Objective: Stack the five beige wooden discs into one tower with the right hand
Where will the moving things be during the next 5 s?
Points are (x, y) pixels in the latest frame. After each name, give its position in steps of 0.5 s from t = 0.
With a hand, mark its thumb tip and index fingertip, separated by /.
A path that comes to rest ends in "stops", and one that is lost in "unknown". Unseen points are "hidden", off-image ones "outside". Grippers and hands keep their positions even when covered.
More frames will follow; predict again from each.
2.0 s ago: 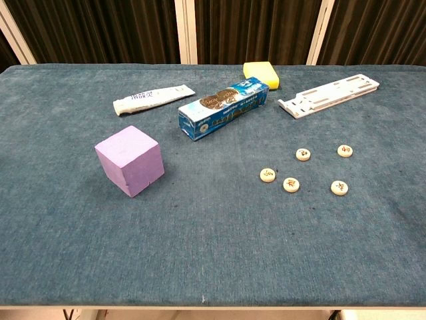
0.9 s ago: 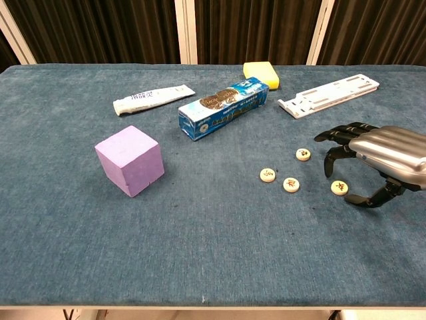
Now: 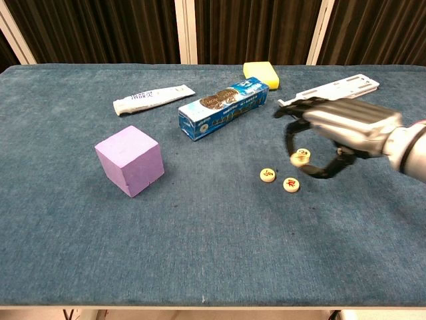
beige wooden disc with dark character: (299, 159) (273, 165) (270, 169) stops
beige wooden disc with red character: (291, 185) (291, 185) (291, 185) (291, 185) (291, 185) (291, 185) (297, 170) (282, 163) (273, 164) stops
right robot hand: (302, 168)/(292, 155) (276, 173)/(266, 161) (273, 177)/(262, 165) (278, 177)/(261, 161) (303, 192)/(285, 170) (299, 196)/(285, 177) (302, 179)/(291, 164) (286, 171)/(276, 157) (277, 170)/(266, 157) (280, 166)/(264, 149) (308, 159)/(292, 142)

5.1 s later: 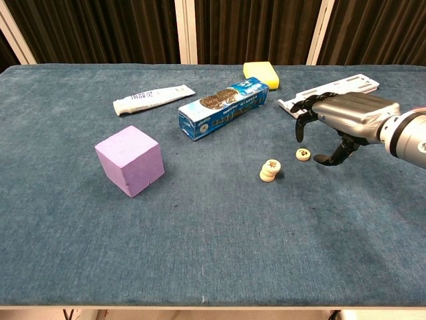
beige wooden disc with dark character: (303, 155) (303, 155) (297, 145) (280, 158) (276, 159) (273, 161) stops
beige wooden disc with red character: hidden (345, 151) (345, 151) (345, 151) (345, 151) (345, 151) (345, 151) (345, 151) (345, 151) (332, 144) (291, 145)
right robot hand: (315, 158)/(300, 141) (308, 159)/(298, 148) (302, 150)/(294, 138) (286, 163)/(277, 151) (282, 165)/(273, 152) (281, 165)/(268, 151) (339, 143)/(325, 127) (359, 155)/(348, 141) (349, 157)/(340, 145) (336, 150)/(328, 138) (295, 152)/(285, 138)

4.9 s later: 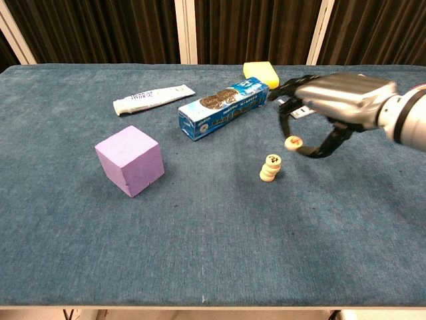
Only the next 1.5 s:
beige wooden disc with red character: (294, 143) (280, 155) (277, 157) (276, 158)
right robot hand: (298, 149)/(288, 136) (286, 161)/(274, 148) (282, 162)/(268, 149) (312, 134)/(288, 100)

